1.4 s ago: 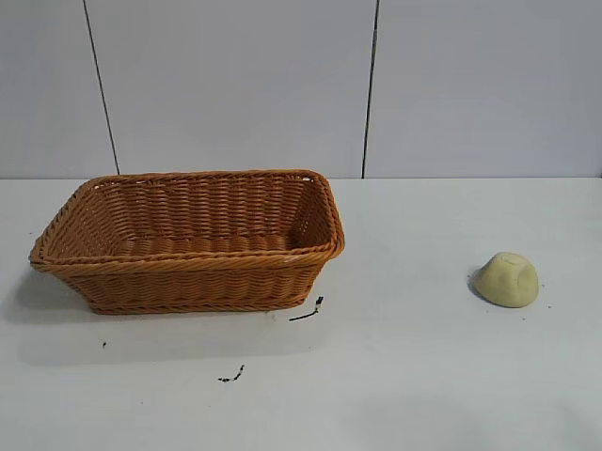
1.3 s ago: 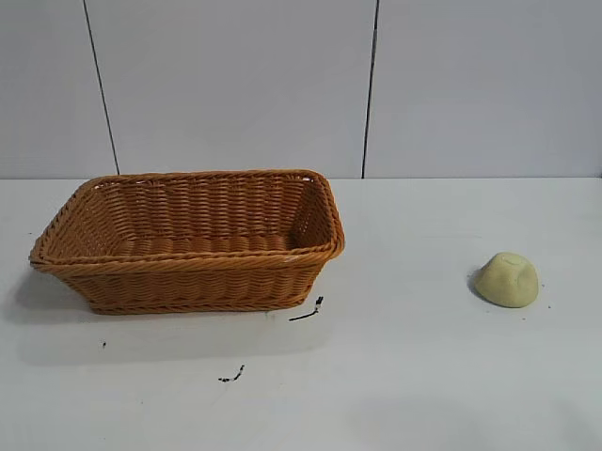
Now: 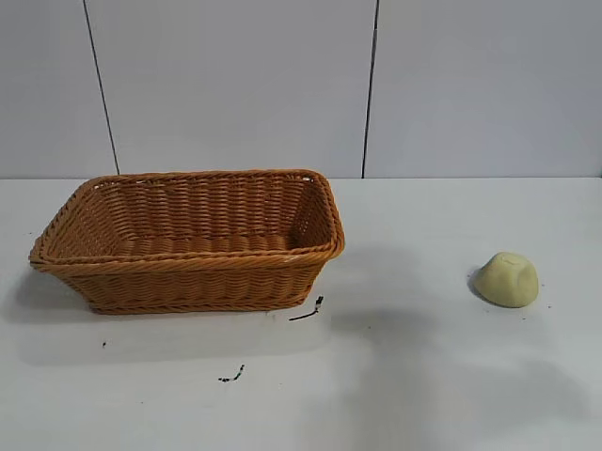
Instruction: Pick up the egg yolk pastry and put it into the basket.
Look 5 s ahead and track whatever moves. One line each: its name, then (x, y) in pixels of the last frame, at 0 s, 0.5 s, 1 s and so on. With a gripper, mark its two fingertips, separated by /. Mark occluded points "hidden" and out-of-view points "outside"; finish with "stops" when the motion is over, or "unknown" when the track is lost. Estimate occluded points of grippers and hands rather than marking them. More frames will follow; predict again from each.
pale yellow egg yolk pastry: (506, 279) (506, 279) (506, 279) (506, 279) (507, 279) (507, 273) (492, 243) (416, 174) (341, 105) (227, 151) (213, 219)
black robot gripper: outside (482, 212)/(573, 205) (471, 254)/(559, 246) (462, 289)/(546, 280) (490, 288)/(527, 277) (496, 283)/(523, 271) (483, 251)/(508, 239) (408, 182)/(432, 170) (333, 113)/(357, 100) (220, 160)/(241, 147) (200, 224)/(227, 209)

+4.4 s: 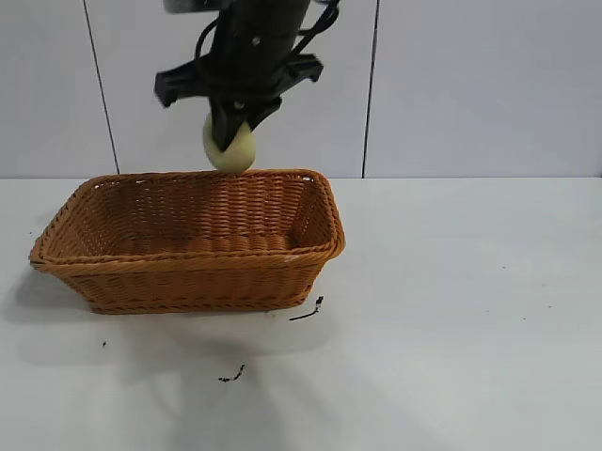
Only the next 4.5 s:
pale yellow egg yolk pastry: (229, 142) (214, 214) (211, 241) stops
black robot gripper: (222, 151)/(244, 138) (204, 225)/(226, 211) (169, 179)/(250, 156) (289, 135)/(363, 121) (407, 115)/(479, 106) (453, 87)/(530, 84) outside outside outside outside

